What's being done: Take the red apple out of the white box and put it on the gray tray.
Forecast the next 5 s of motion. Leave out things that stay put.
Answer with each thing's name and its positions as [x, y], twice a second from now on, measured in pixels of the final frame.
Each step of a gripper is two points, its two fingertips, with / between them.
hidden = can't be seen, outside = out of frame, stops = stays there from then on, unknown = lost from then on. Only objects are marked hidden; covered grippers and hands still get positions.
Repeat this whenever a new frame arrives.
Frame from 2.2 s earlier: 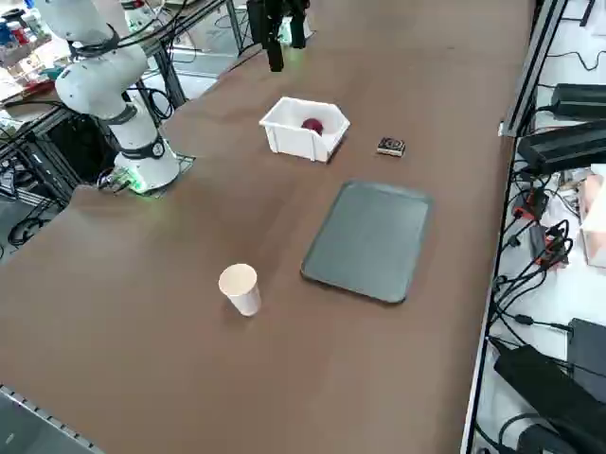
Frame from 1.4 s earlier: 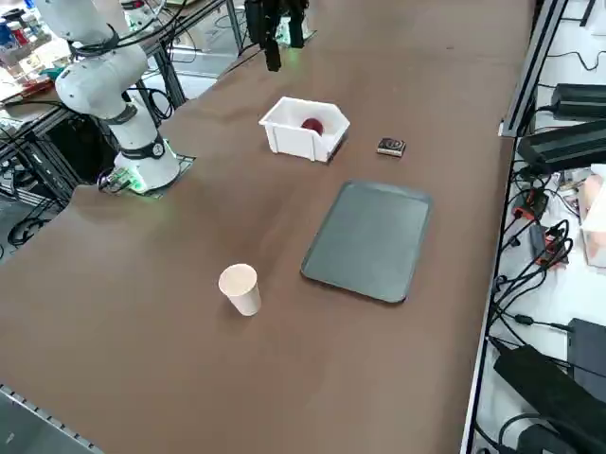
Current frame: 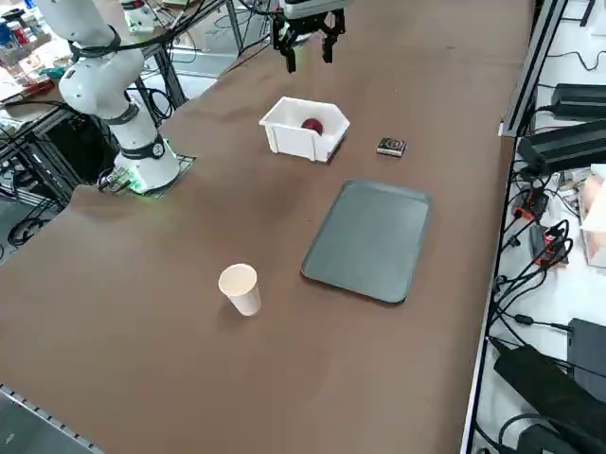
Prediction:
gripper: [291, 72]/[328, 63] [294, 80]/[331, 74] [296, 86]/[334, 82] [298, 89]/[335, 86] [302, 92]/[338, 89] [304, 96]/[338, 94] [306, 93]/[337, 95] [303, 100]/[333, 105] [299, 106]/[326, 111] [297, 115]/[323, 120] [298, 119]/[324, 124]

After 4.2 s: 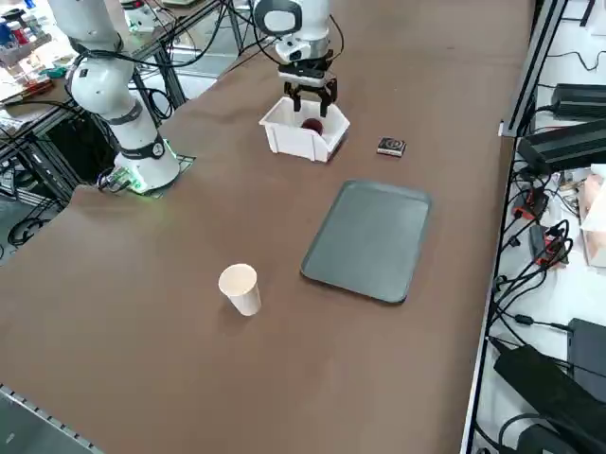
red apple: [312, 129] [312, 129] [312, 129] [311, 129] [310, 129] [310, 129] [309, 128] [309, 127] [307, 120] [298, 96] [301, 96]
gripper: [297, 111]/[324, 116] [297, 117]/[323, 123] [298, 121]/[323, 127] [297, 124]/[322, 129] [296, 127]/[321, 132] [293, 131]/[318, 136] [293, 132]/[317, 138] [295, 133]/[315, 138] [294, 128]/[314, 132] [287, 99]/[309, 103] [286, 86]/[311, 88]

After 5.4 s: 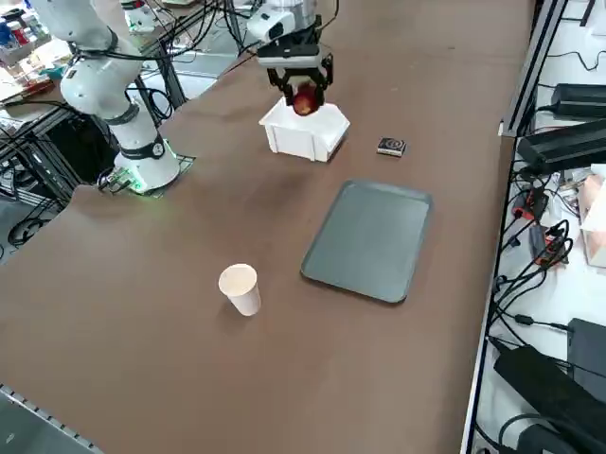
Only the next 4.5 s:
red apple: [305, 101] [330, 149] [342, 184] [344, 206] [346, 223] [352, 227] [358, 231] stops
gripper: [291, 106]/[320, 106] [317, 153]/[347, 154] [328, 198]/[355, 191] [333, 228]/[351, 214] [350, 232]/[364, 216] [352, 237]/[369, 217] [352, 227]/[369, 206] [339, 191]/[357, 170] [326, 140]/[344, 117] [300, 100]/[319, 75]

